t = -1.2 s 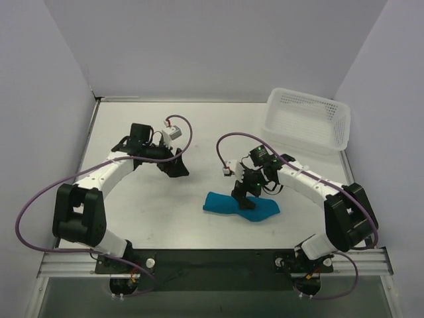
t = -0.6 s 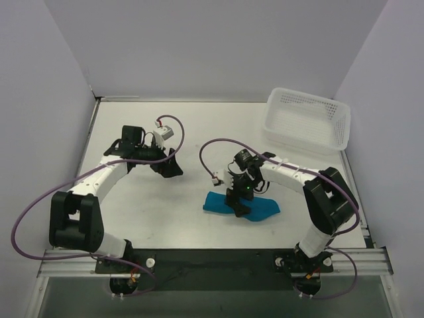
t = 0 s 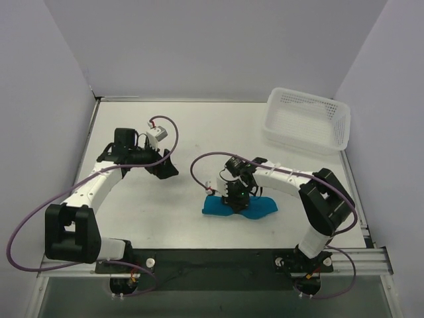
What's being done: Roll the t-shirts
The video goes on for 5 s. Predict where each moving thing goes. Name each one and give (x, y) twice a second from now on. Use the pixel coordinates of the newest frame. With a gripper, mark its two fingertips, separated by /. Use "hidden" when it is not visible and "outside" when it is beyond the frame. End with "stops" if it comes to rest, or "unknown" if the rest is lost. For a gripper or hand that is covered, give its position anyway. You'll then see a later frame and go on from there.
rolled blue t-shirt: (240, 207) (248, 157) (279, 131) (311, 104) (315, 104) (307, 121) (300, 127) (299, 133) (298, 136) (299, 138) (299, 140)
white plastic basket: (307, 121) (307, 121) (307, 121) (307, 121) (307, 121) (307, 121) (307, 121) (306, 121) (305, 124) (305, 126) (304, 129)
robot's left gripper: (166, 162)/(178, 171) (163, 156)/(176, 166) (162, 141)/(175, 152) (160, 146)/(173, 156) (157, 145)/(171, 155) (157, 145)/(171, 155) (155, 147)/(168, 157) (154, 147)/(168, 157) (154, 146)/(168, 156) (158, 141)/(171, 151) (161, 138)/(174, 147)
robot's right gripper: (235, 211)/(235, 206) (245, 157)/(246, 150) (296, 103)/(300, 98) (311, 101)/(316, 97) (311, 105)/(316, 101) (305, 123)/(308, 118) (299, 120)/(301, 115) (294, 133)/(295, 127) (294, 144)/(294, 131) (301, 139)/(301, 123) (299, 117)/(300, 115)

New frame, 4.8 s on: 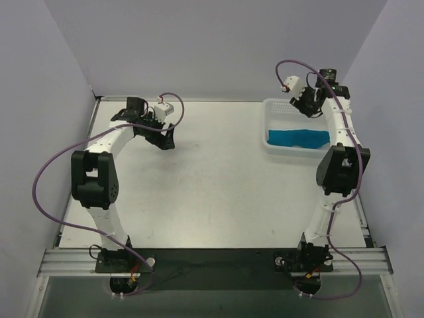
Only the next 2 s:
rolled blue t-shirt: (299, 138) (299, 144) (299, 149) (299, 154) (298, 154)
white plastic basket: (304, 128) (304, 132) (305, 135) (306, 139) (307, 140)
robot's right gripper: (301, 113)/(304, 108) (298, 128)/(300, 126) (299, 144)/(300, 143) (300, 152)/(301, 151) (275, 126)/(281, 118)

